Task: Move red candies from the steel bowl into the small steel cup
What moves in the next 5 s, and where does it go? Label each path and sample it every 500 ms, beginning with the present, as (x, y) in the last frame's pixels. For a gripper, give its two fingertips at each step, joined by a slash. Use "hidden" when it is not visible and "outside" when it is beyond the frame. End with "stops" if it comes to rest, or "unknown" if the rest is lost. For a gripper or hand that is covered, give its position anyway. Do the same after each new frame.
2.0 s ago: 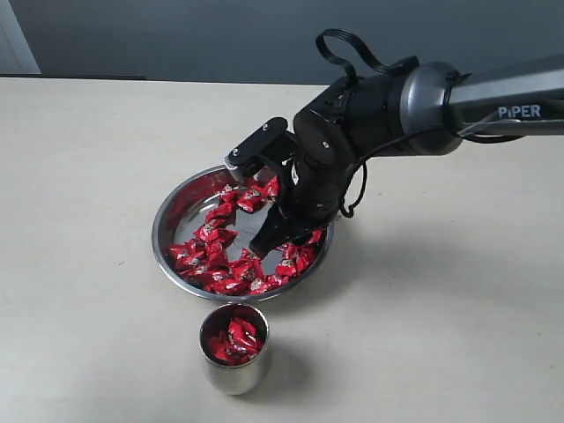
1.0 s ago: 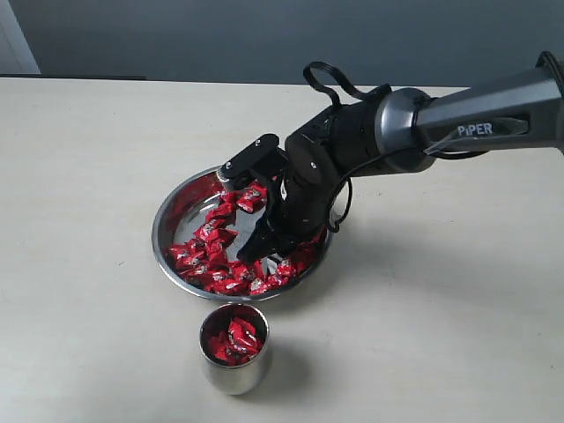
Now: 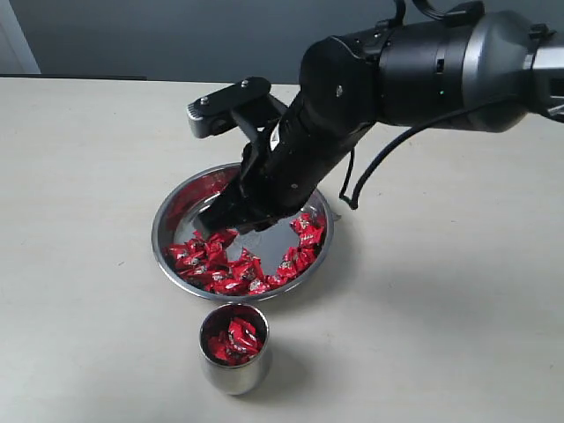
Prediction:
red wrapped candy: (305, 225) (305, 225) hidden hidden (305, 225) hidden hidden (286, 230) (267, 220) (246, 270) (226, 336)
robot's right gripper: (232, 232)/(245, 224) (206, 323)/(219, 311) (219, 348)/(230, 333) (218, 333)/(243, 299) (287, 230)/(310, 211) (278, 234)/(300, 217) (285, 234)/(301, 219) (290, 225)/(291, 224) (271, 198)/(271, 198) (206, 296)/(207, 295) (220, 335)/(221, 334)

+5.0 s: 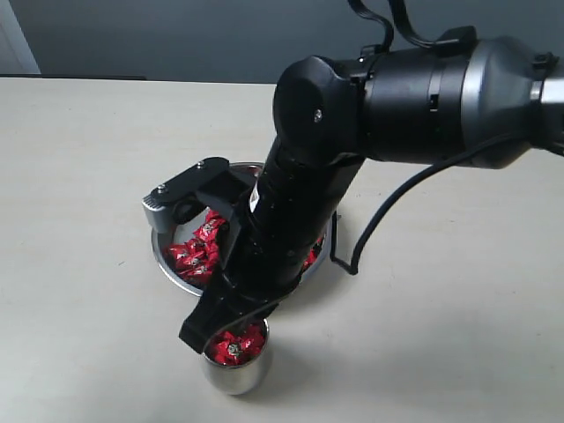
red wrapped candy: hidden hidden (246, 265) (246, 265) (245, 266) (241, 253) (242, 254) (245, 254) (228, 234) (233, 330) (227, 327)
red wrapped candy: hidden (258, 284) (258, 284) (258, 284) (258, 280) (256, 270) (256, 270) (255, 269) (255, 270) hidden hidden
robot's right gripper: (220, 335)/(221, 334) (196, 321)/(216, 298) (199, 253)/(219, 238) (242, 251)/(260, 240) (243, 269)/(261, 258) (246, 239)/(246, 239) (232, 249)/(257, 233) (243, 250)/(248, 247) (235, 226)/(237, 225) (231, 326)/(232, 325) (214, 320)/(215, 318)

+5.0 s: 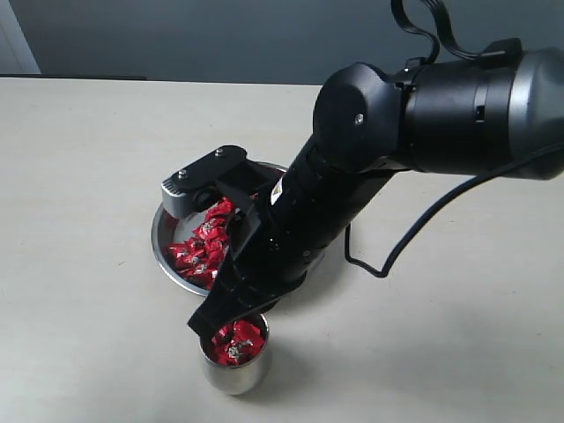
red wrapped candy: (227, 327) (234, 346) (229, 342) (229, 342) (229, 342) (229, 342) (229, 342) (229, 342) (229, 342) (229, 342) (229, 347)
red wrapped candy: (214, 256) (214, 256) (214, 256) hidden hidden hidden hidden (209, 240) (240, 257) (222, 330) (217, 332)
robot's right gripper: (214, 320)/(215, 318) (216, 349)/(232, 331) (205, 321)/(227, 297) (184, 248)/(206, 230) (205, 246)/(226, 233) (209, 267)/(230, 255) (219, 255)/(219, 255) (208, 226)/(209, 226) (248, 278)/(248, 278) (235, 318)/(236, 317) (224, 357)/(225, 356)

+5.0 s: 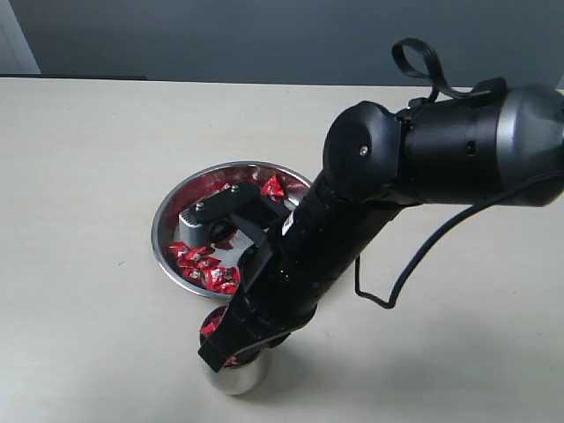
red wrapped candy: hidden hidden hidden hidden (253, 267) (253, 267) (250, 267) (251, 267) (249, 256) (243, 251) (247, 291)
robot's right gripper: (224, 357)/(225, 356) (226, 360)/(227, 359) (216, 375)/(238, 355) (212, 362)/(235, 340) (199, 235)/(221, 219) (241, 237)/(267, 220) (240, 258)/(268, 242) (233, 266)/(261, 251) (242, 265)/(254, 259) (226, 226)/(239, 220) (226, 290)/(239, 280)

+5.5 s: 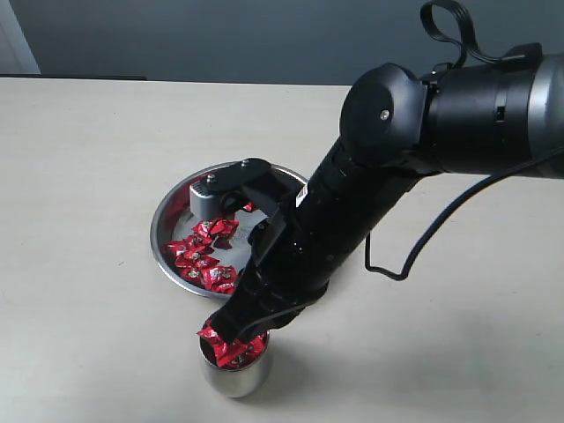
robot's right gripper: (227, 340)/(240, 328) (224, 338)/(242, 321) (226, 339)/(244, 322) (233, 335)/(249, 318) (224, 309)/(241, 293) (223, 256)/(229, 251) (312, 104)/(312, 104) (322, 111)/(322, 111) (315, 96)/(315, 95) (409, 87)/(409, 87) outside

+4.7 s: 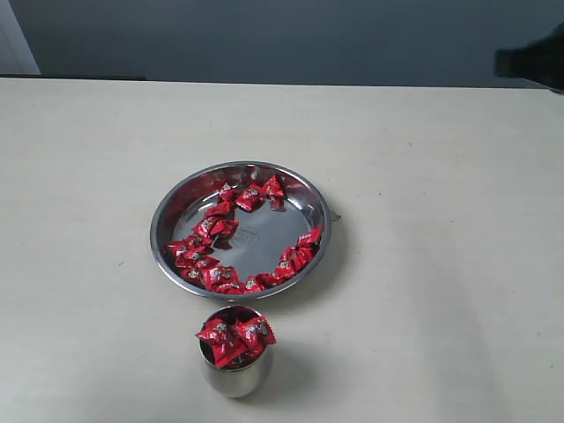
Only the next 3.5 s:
robot's right gripper: (517, 53)/(517, 53) outside outside stops

